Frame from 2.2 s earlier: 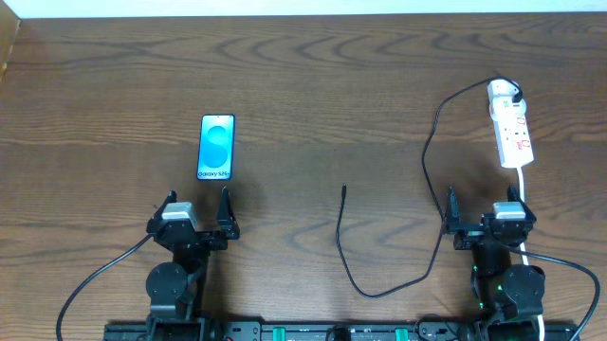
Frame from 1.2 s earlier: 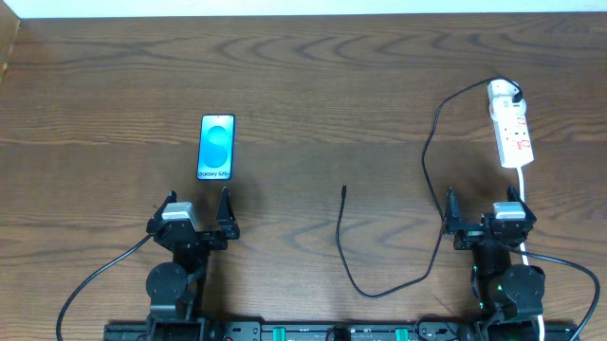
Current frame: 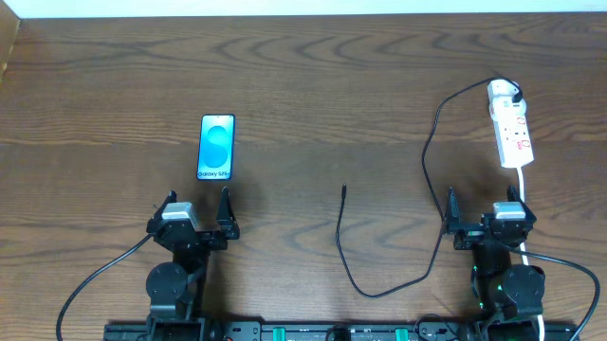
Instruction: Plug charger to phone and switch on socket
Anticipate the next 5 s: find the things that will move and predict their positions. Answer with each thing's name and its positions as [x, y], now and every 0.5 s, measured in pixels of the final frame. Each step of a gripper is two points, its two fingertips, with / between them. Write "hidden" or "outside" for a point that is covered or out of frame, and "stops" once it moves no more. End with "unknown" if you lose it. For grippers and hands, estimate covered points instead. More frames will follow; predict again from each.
left gripper: [173, 191]/[226, 187] [173, 191]/[226, 187] [173, 191]/[226, 187] [173, 191]/[226, 187] [173, 191]/[226, 187] [173, 191]/[226, 187] [173, 191]/[226, 187] [173, 192]/[227, 187] [172, 186]/[227, 183] [167, 149]/[224, 144] [168, 127]/[225, 122]

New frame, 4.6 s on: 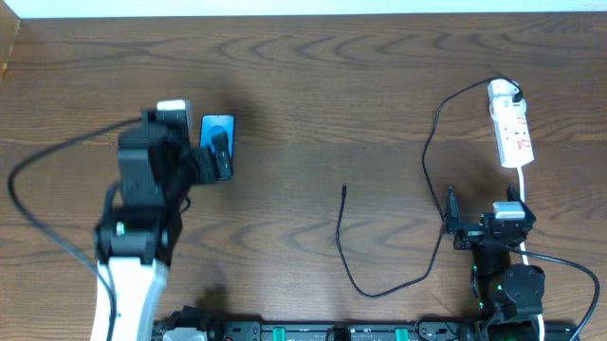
left gripper: [167, 142]/[224, 136] [169, 123]/[226, 118] [161, 127]/[216, 120] [161, 124]/[215, 118] [166, 119]/[220, 115] [173, 119]/[223, 118] [181, 127]/[228, 126] [184, 129]/[230, 128] [187, 131]/[233, 130] [191, 133]/[236, 133] [194, 135]/[238, 135]

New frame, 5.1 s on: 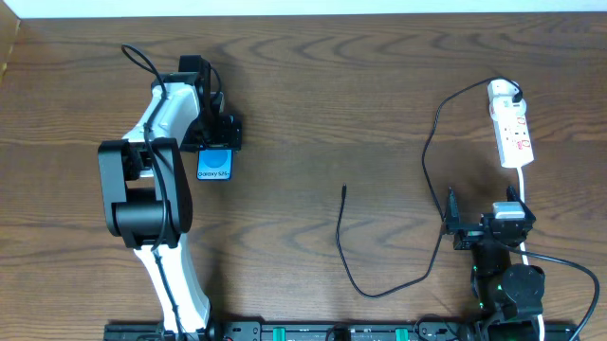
blue-screen smartphone: [216, 147] [216, 147] [216, 147] [216, 147] [216, 147] [216, 147] [216, 147] [216, 147] [215, 148] [210, 130] [263, 116]
left gripper: [194, 135]/[239, 135] [194, 134]/[239, 134] [194, 134]/[239, 134] [195, 134]/[238, 134] [196, 134]/[237, 134] [197, 134]/[236, 134] [199, 134]/[234, 134] [199, 134]/[234, 134] [198, 134]/[233, 134] [191, 117]/[227, 114] [247, 131]/[272, 95]

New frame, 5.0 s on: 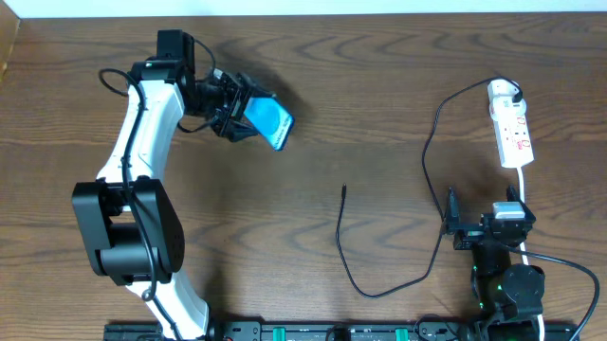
blue-screen smartphone: [263, 116] [287, 100] [288, 98] [288, 97] [288, 97] [288, 97] [286, 101] [273, 111] [254, 117] stops
left gripper: [247, 131]/[272, 95] [287, 123]/[288, 75] [288, 122]/[288, 73] [289, 120]/[288, 72] [289, 120]/[288, 72] [289, 120]/[288, 72] [285, 124]/[286, 77] [269, 132]/[273, 88] [243, 136]/[251, 97] stops
right gripper: [451, 187]/[512, 186] [451, 187]/[512, 186] [451, 187]/[512, 186] [451, 187]/[512, 186] [451, 187]/[512, 186] [451, 187]/[512, 186] [451, 187]/[512, 186] [451, 187]/[512, 186] [454, 185]/[515, 184] [454, 169]/[513, 169] [410, 136]/[438, 132]

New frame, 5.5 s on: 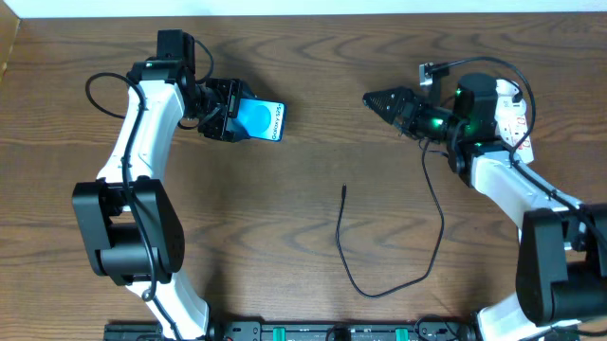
blue-screen smartphone: [251, 117] [275, 122] [297, 129] [305, 133] [314, 136] [321, 139] [322, 139] [323, 138] [330, 134] [338, 129] [351, 102]
left gripper: [241, 136]/[248, 97] [265, 141]/[270, 101] [286, 148]/[291, 109] [294, 151]/[300, 112] [301, 154]/[309, 116] [307, 156]/[317, 118] [308, 156]/[319, 118] [309, 155]/[320, 118] [310, 150]/[325, 109] [312, 143]/[331, 98] [309, 120]/[331, 68]
right gripper: [365, 102]/[364, 96] [332, 117]/[329, 111] [323, 130]/[319, 125] [324, 133]/[319, 129] [324, 137]/[319, 133] [325, 139]/[320, 136] [326, 138]/[322, 135] [327, 138]/[324, 135] [335, 134]/[332, 130] [344, 129]/[341, 125] [360, 103]/[359, 99]

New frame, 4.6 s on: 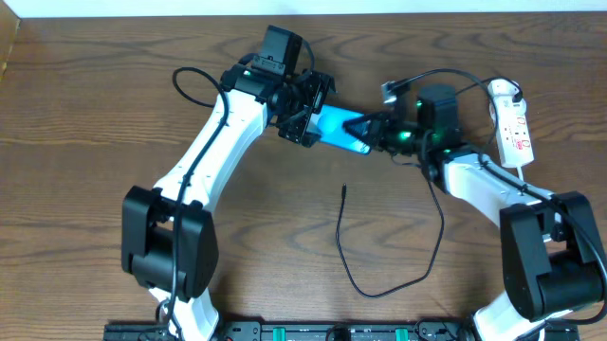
blue-screen smartphone: [340, 128] [354, 95] [364, 68] [354, 70] [348, 70] [344, 73] [344, 72] [344, 73] [339, 73] [304, 66] [264, 72]
left gripper: [312, 141]/[332, 96] [309, 115]/[331, 61] [308, 100]/[330, 44] [307, 93]/[328, 45] [308, 85]/[328, 43] [311, 75]/[327, 45] [314, 68]/[327, 44] [315, 68]/[326, 47] [308, 69]/[318, 49] [271, 65]/[282, 47] [230, 71]/[242, 56]
right gripper: [346, 128]/[342, 124] [364, 97]/[363, 92] [374, 71]/[375, 65] [359, 71]/[359, 65] [349, 70]/[350, 64] [345, 71]/[346, 66] [345, 70]/[346, 64] [345, 73]/[347, 63] [341, 86]/[350, 55] [337, 92]/[350, 51] [341, 97]/[340, 66]

